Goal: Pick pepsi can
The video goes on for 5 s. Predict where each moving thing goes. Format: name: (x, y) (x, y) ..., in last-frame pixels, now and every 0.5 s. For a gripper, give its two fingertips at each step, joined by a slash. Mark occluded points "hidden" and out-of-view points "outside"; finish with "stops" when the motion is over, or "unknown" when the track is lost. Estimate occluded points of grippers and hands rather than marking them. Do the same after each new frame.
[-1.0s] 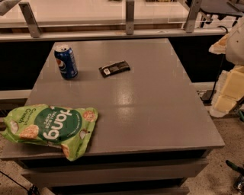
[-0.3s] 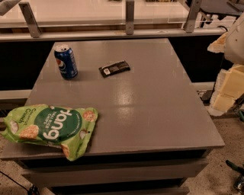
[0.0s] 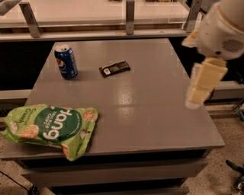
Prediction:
blue Pepsi can: (66, 62) (66, 62) (66, 62) (66, 62) (66, 62) (66, 62) (66, 62) (66, 62) (66, 62) (63, 61) (59, 58)
robot gripper: (192, 105)/(183, 43) (148, 106)/(135, 47) (125, 109)/(107, 51) (120, 97)/(108, 44) (116, 84)/(110, 38) (108, 75)/(106, 34) (93, 72)/(91, 34) (81, 72)/(81, 37) (69, 71)/(68, 43) (62, 68)/(63, 46) (58, 66)/(59, 43)

